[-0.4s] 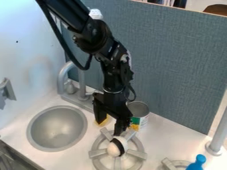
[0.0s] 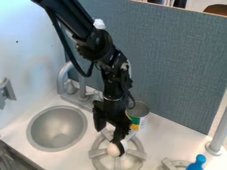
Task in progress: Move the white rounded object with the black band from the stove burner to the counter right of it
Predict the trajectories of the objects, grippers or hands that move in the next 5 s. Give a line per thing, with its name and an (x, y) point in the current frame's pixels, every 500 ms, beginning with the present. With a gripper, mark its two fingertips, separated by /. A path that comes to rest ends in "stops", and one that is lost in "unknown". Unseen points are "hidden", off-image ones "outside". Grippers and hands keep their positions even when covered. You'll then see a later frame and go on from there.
white rounded object with black band: (117, 147) (117, 147) (117, 147) (117, 147) (117, 148) (129, 138) (156, 128) (158, 134) (159, 140) (159, 143) (159, 146)
black robot gripper: (99, 131)/(116, 143) (101, 136)/(118, 148) (103, 141)/(119, 153) (103, 145)/(120, 158) (106, 150)/(119, 159) (118, 141)/(131, 149) (145, 129)/(157, 139) (147, 135)/(158, 145) (149, 140)/(159, 151) (148, 145)/(159, 156) (146, 148)/(159, 161)

